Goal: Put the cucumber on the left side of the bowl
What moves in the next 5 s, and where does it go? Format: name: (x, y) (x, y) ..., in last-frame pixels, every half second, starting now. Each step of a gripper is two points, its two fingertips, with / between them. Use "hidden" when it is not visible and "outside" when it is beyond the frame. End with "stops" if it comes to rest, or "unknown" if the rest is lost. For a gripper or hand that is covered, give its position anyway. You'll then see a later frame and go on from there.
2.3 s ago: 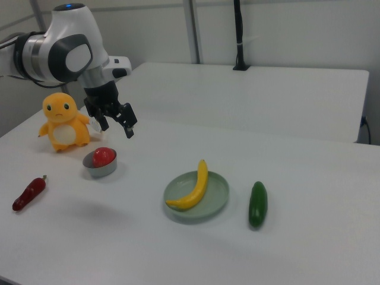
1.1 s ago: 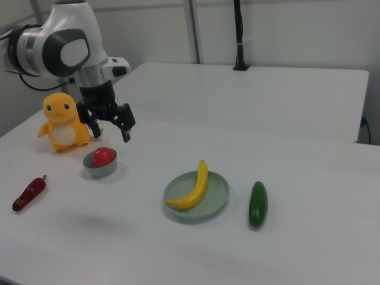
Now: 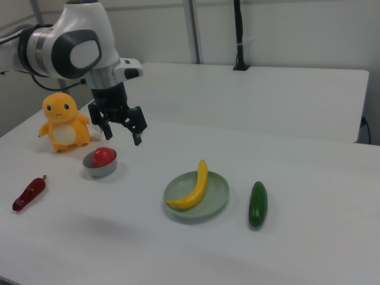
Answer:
green cucumber: (258, 204) (258, 204) (258, 204) (258, 204) (259, 204) (260, 204) (261, 204) (261, 200) (239, 164) (180, 136) (135, 132)
gripper: (139, 143)/(112, 139) (181, 154)/(152, 149) (229, 184)/(198, 180) (259, 201)/(227, 199) (273, 205)/(242, 206) (277, 210)/(246, 210) (275, 216)/(256, 217) (275, 216)/(259, 217) (262, 183)/(247, 183) (190, 148)/(177, 146) (116, 142)/(106, 137)

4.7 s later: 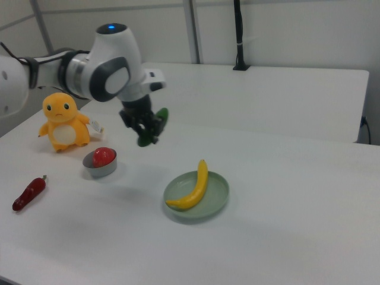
green cucumber: (153, 127) (125, 134) (97, 141) (75, 148) (76, 155) (77, 162) (77, 165) stops
gripper: (159, 143)/(147, 139) (98, 143)/(88, 138) (76, 157)/(67, 152) (75, 162)/(66, 157) (76, 167)/(66, 163) (79, 170)/(69, 166) (84, 169)/(65, 161) (74, 159)/(54, 151) (82, 141)/(61, 134) (127, 131)/(105, 126) (134, 127)/(112, 121)

